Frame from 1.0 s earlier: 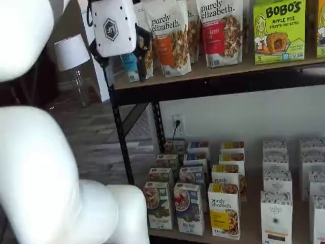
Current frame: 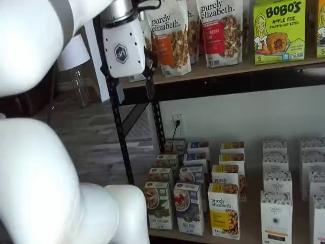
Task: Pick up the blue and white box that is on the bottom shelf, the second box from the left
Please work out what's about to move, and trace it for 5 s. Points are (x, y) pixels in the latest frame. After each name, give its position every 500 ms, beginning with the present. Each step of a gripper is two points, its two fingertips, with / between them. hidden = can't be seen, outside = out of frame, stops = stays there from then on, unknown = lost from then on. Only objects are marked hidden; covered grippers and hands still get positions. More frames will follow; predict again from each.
gripper: (122, 98)/(150, 94) (128, 119)/(154, 118) (135, 138)/(160, 137) (140, 154)/(163, 154) (144, 168)/(166, 168) (148, 176)/(169, 177) (151, 181)/(171, 182) (152, 182)/(172, 182) (153, 183)/(172, 183) (156, 185)/(175, 185) (159, 187)/(178, 187)

